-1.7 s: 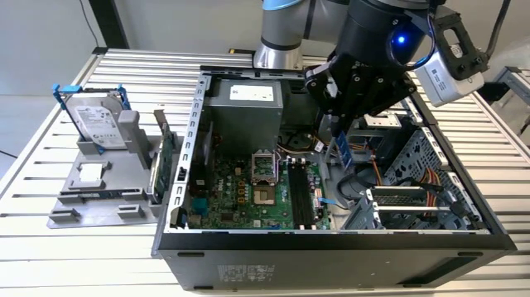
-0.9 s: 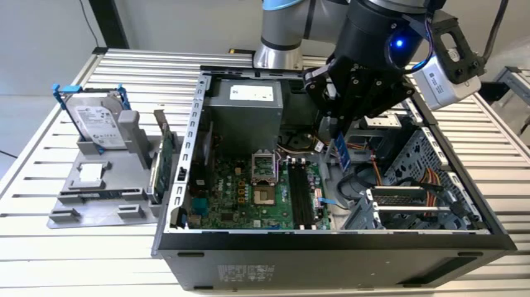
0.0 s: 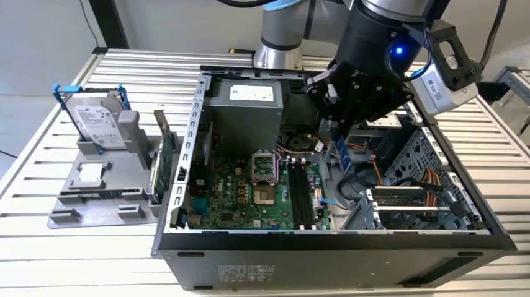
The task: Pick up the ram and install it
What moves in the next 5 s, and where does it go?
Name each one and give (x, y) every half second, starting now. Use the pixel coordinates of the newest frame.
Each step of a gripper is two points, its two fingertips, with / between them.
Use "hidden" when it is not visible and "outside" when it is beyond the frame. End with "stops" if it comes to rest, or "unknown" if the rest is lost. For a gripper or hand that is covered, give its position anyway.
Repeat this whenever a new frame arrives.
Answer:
gripper: (337, 136)/(337, 136) (339, 138)/(339, 138) (339, 139)/(339, 139) (339, 140)/(339, 140) (339, 141)/(339, 141) (338, 142)/(338, 142) (338, 143)/(338, 143) (338, 143)/(338, 143) (337, 143)/(337, 143) (337, 145)/(337, 145) (335, 148)/(335, 148)

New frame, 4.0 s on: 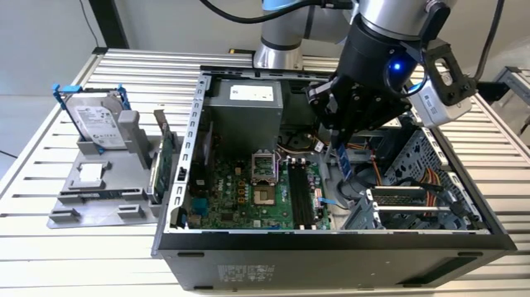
blue RAM stick: (343, 160) (342, 162) (340, 164) (339, 166) (339, 167) (338, 167) (336, 169) (335, 171) (334, 174) (332, 177) (330, 179)
gripper: (337, 143)/(337, 143) (337, 145)/(337, 145) (335, 148)/(335, 148) (334, 152)/(334, 152) (333, 153)/(333, 153) (333, 153)/(333, 153) (332, 154)/(332, 154) (330, 157)/(330, 157) (329, 160)/(329, 160) (328, 162)/(328, 162) (326, 164)/(326, 164)

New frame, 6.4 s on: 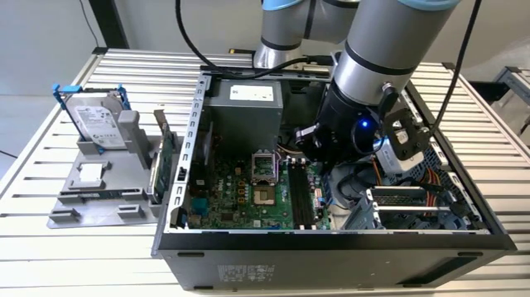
blue RAM stick: (325, 185) (324, 186) (323, 186) (323, 187) (322, 187) (321, 188) (320, 189) (319, 191) stops
gripper: (323, 171)/(323, 171) (321, 172)/(321, 172) (320, 173)/(320, 173) (320, 173)/(320, 173) (320, 174)/(320, 174) (319, 176)/(319, 176) (318, 178)/(318, 178) (317, 179)/(317, 179) (316, 180)/(316, 180) (315, 182)/(315, 182) (314, 185)/(314, 185)

